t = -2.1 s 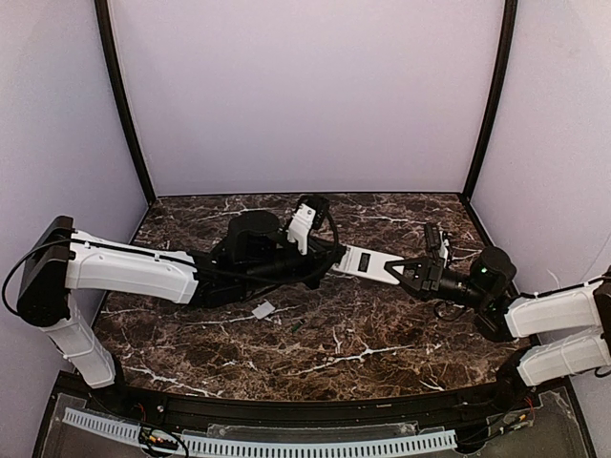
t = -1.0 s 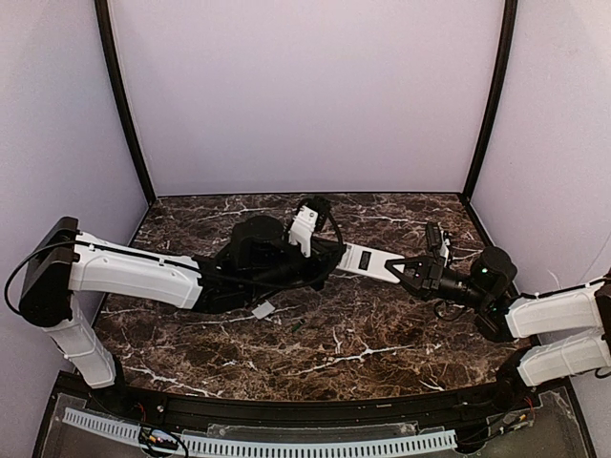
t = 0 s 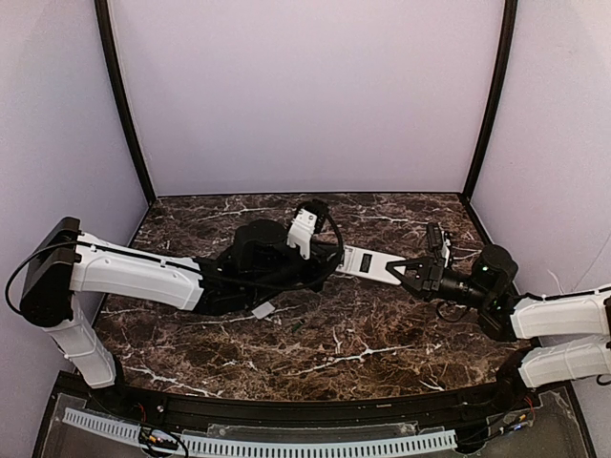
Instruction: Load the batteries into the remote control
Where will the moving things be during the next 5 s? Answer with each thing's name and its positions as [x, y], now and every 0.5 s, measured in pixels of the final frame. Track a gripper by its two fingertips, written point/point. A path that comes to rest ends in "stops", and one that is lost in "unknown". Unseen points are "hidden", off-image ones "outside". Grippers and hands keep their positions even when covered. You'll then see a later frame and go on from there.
white remote control: [370, 265] [369, 268] [368, 272] [368, 273] [368, 274] [368, 275] [367, 281] [365, 288] [365, 303] [359, 306] [352, 304]
left gripper: [343, 255]/[343, 251] [339, 258]/[339, 254] [337, 264]/[337, 260] [341, 270]/[341, 266] [345, 273]/[345, 269] [346, 274]/[346, 270] [339, 284]/[339, 280] [333, 295]/[333, 291] [331, 295]/[331, 292] [327, 293]/[327, 289] [321, 292]/[321, 289]
right gripper: [386, 267]/[389, 264] [384, 269]/[387, 267] [383, 273]/[386, 270] [384, 274]/[386, 271] [383, 275]/[386, 272] [383, 276]/[386, 273] [381, 282]/[384, 279] [380, 288]/[383, 285] [379, 302]/[382, 299] [372, 305]/[375, 302] [364, 303]/[367, 301]

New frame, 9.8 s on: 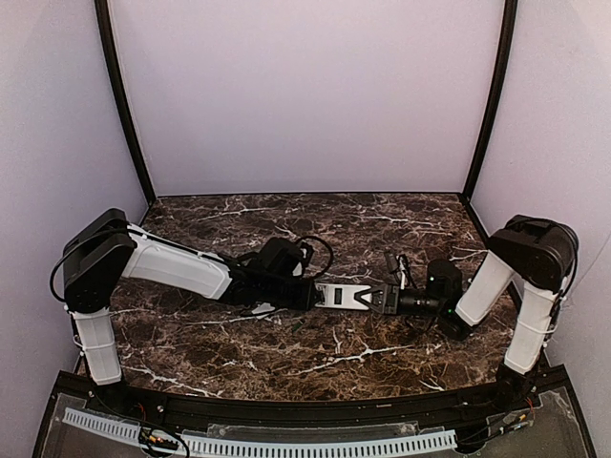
white remote control: [343, 296] [342, 294] [342, 293] [343, 291] [344, 290] [346, 288] [349, 285] [352, 282] [355, 279] [358, 277] [361, 274]
left gripper: [320, 299]/[321, 295] [322, 292]/[322, 288] [327, 287]/[327, 284] [326, 286]/[326, 283] [325, 288]/[325, 284] [321, 290]/[322, 286] [317, 291]/[318, 288] [312, 293]/[314, 290] [308, 295]/[310, 292] [303, 297]/[306, 293] [299, 298]/[302, 295]
right gripper: [354, 297]/[357, 294] [354, 295]/[357, 292] [354, 293]/[357, 290] [355, 292]/[358, 289] [356, 291]/[359, 288] [358, 289]/[361, 286] [360, 286]/[363, 284] [362, 284]/[366, 281] [364, 281]/[368, 279] [366, 279]/[371, 276] [369, 276]/[373, 273]

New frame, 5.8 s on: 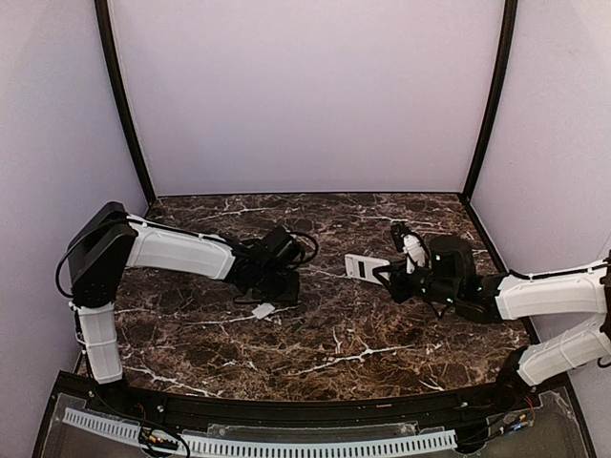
white remote control: [367, 269] [365, 275] [368, 277] [364, 285] [356, 298] [351, 308] [350, 310] [347, 308] [343, 307] [341, 307] [338, 306]
left gripper: [291, 302]/[295, 299] [296, 302]/[300, 299] [303, 297]/[307, 294] [305, 298]/[309, 295] [301, 300]/[305, 297] [295, 298]/[299, 295] [296, 290]/[299, 287] [301, 283]/[303, 279] [300, 277]/[302, 273] [288, 270]/[290, 266] [279, 266]/[280, 262]
right gripper: [372, 272]/[377, 269] [372, 276]/[376, 273] [374, 277]/[378, 275] [371, 285]/[375, 283] [366, 294]/[366, 289] [365, 300]/[359, 292] [363, 309]/[355, 299] [351, 319]/[348, 312] [339, 326]/[336, 318] [331, 327]/[324, 315] [339, 329]/[332, 315]

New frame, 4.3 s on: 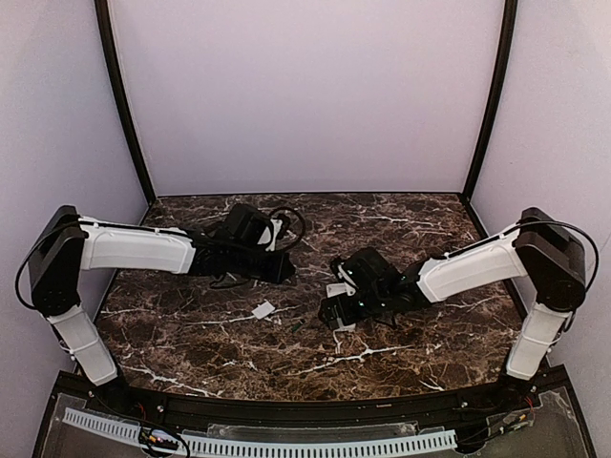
white remote control: [341, 307] [341, 307] [337, 307] [336, 309] [323, 318] [321, 321] stops
left gripper: [293, 274]/[295, 270] [281, 265]/[282, 261] [280, 268]/[281, 264] [283, 270]/[284, 266] [294, 286]/[296, 282] [305, 301]/[308, 297] [305, 303]/[308, 299] [304, 307]/[306, 303] stops
right gripper: [330, 327]/[323, 314] [333, 326]/[327, 316] [339, 329]/[334, 317] [339, 329]/[336, 320] [326, 334]/[334, 325] stops

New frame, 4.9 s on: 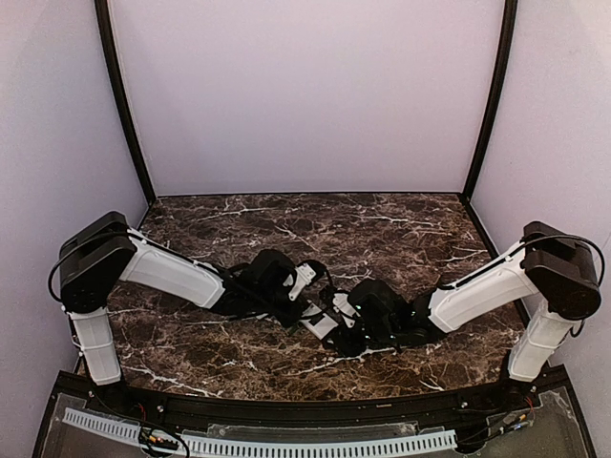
left gripper: [304, 310]/[307, 306] [305, 310]/[309, 306] [307, 309]/[310, 305] [308, 309]/[312, 305] [309, 309]/[313, 305] [310, 309]/[314, 305] [309, 307]/[313, 304] [309, 308]/[313, 304] [309, 308]/[312, 304] [307, 306]/[310, 302] [310, 296]/[313, 292]

